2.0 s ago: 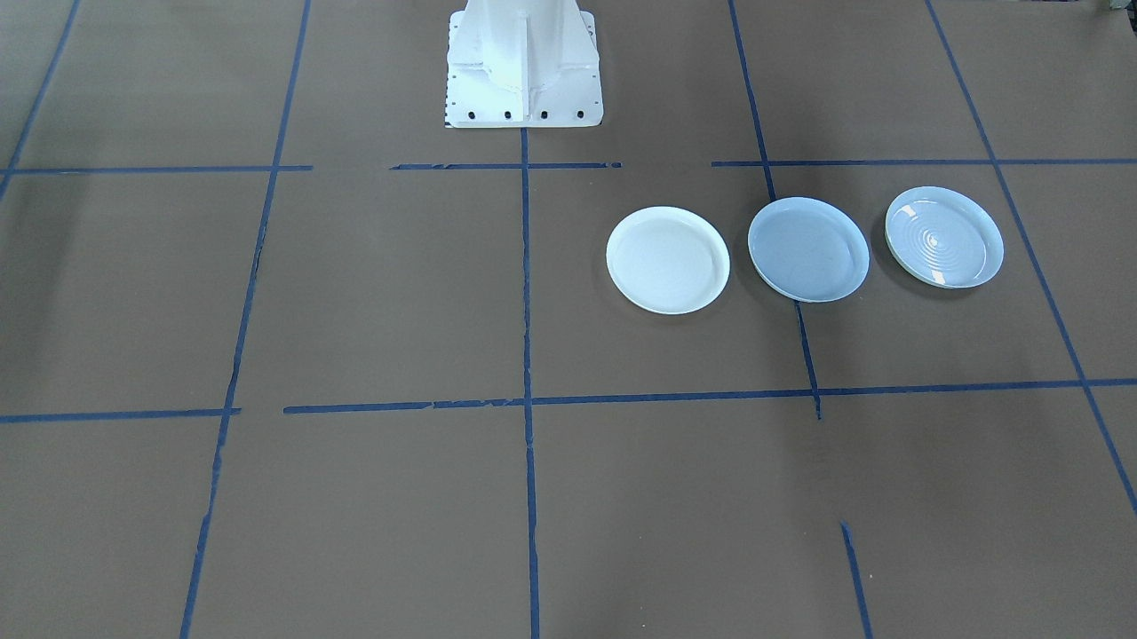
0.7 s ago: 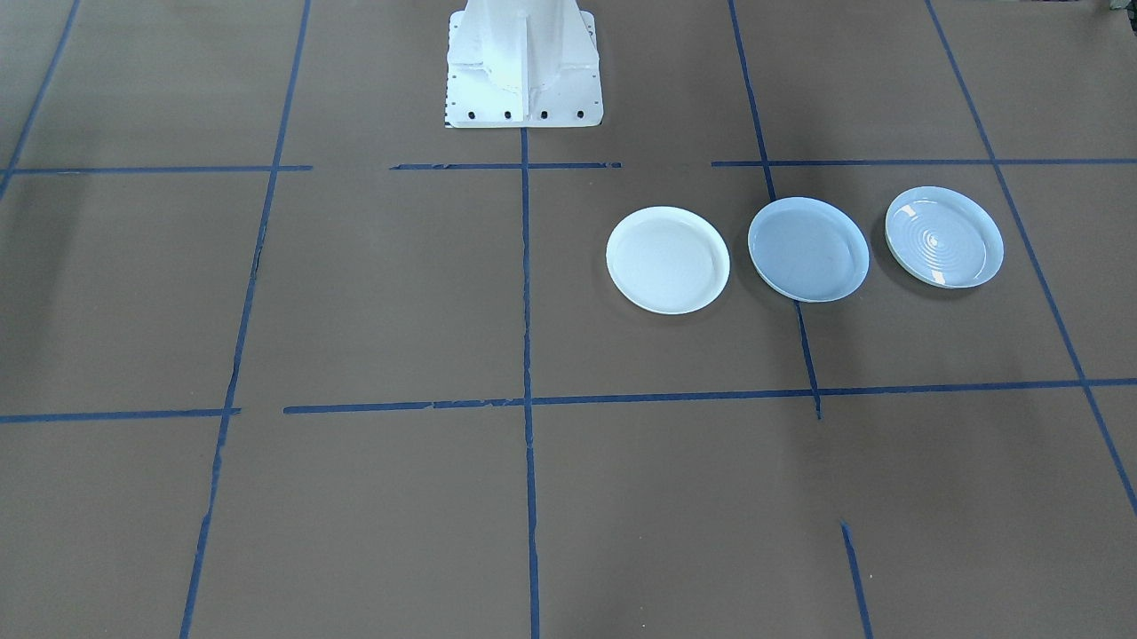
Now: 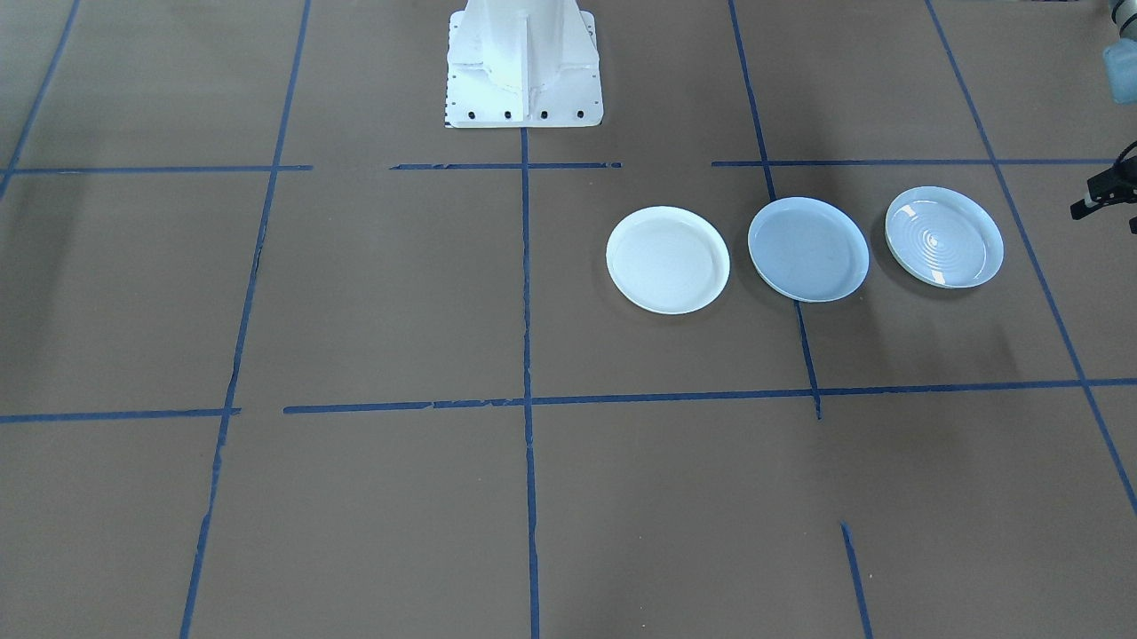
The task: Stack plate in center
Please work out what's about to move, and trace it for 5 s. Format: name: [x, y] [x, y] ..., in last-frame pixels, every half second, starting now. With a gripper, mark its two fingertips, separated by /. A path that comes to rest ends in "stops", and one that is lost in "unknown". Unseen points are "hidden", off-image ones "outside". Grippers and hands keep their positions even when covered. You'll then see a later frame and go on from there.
light blue ridged plate: [943, 236] [943, 236] [943, 236] [943, 236] [947, 237] [952, 238] [925, 241] [878, 246] [837, 250] [831, 246] [824, 244]
robot gripper: [1073, 211]/[1078, 217] [1031, 226]/[1037, 231] [991, 239]/[998, 243] [974, 232]/[981, 237] [982, 232]/[987, 237] [998, 234]/[1000, 238] [975, 235]/[976, 239] [926, 237]/[928, 240] [885, 237]/[887, 241] [878, 233]/[881, 238] [870, 230]/[875, 236]

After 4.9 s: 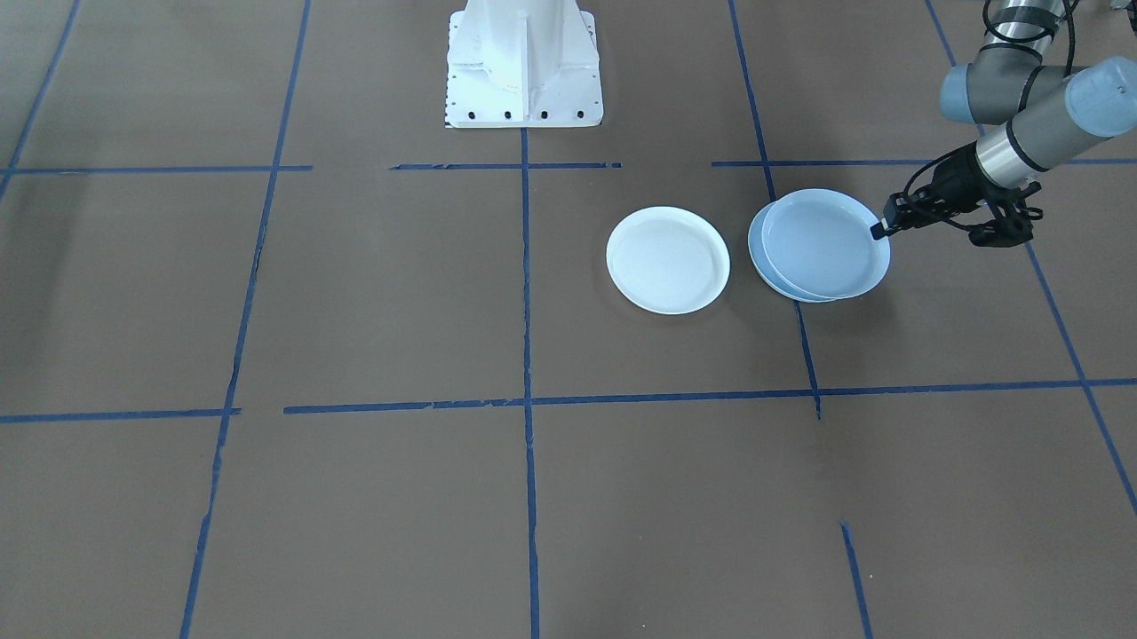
robot gripper: [872, 231]/[876, 236] [866, 229]/[872, 234] [859, 227]/[868, 233] [803, 224]/[812, 230] [738, 220]/[746, 226] [683, 217]/[690, 224] stops

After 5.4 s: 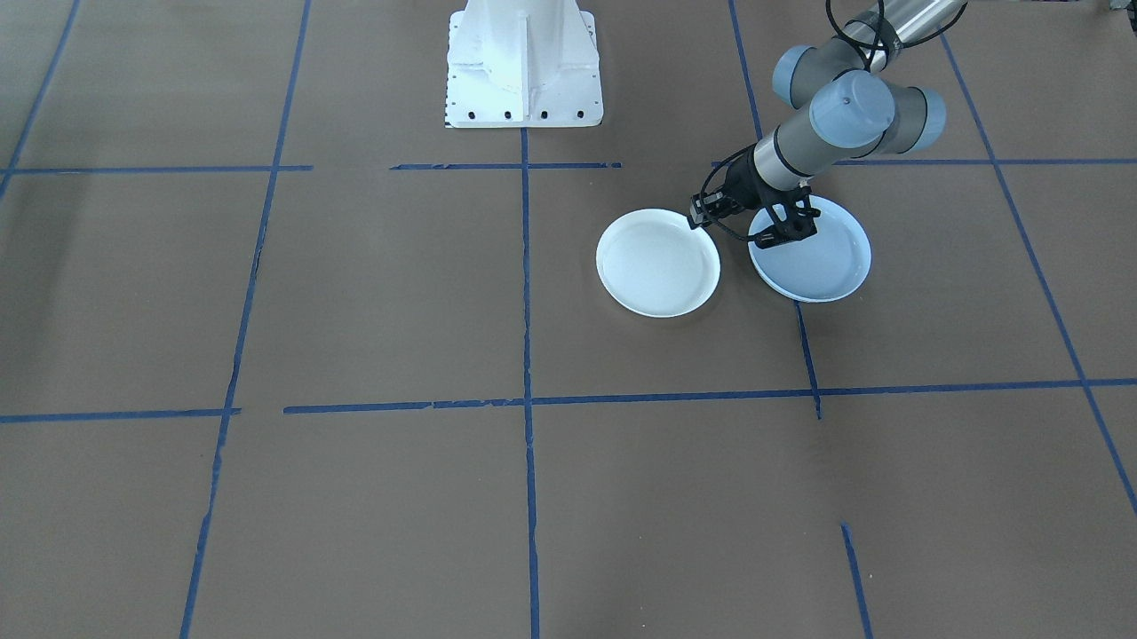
white plate: [657, 263] [652, 255] [653, 248] [709, 241] [765, 235] [800, 234] [806, 241] stops
robot gripper: [689, 220]/[695, 227] [692, 221]/[697, 227] [701, 221]/[705, 227] [758, 218]/[761, 224] [816, 215]/[818, 220] [851, 214]/[855, 220] [856, 218]/[864, 224] [883, 221]/[893, 228] [973, 225]/[981, 232] [1063, 229]/[1069, 236] outside

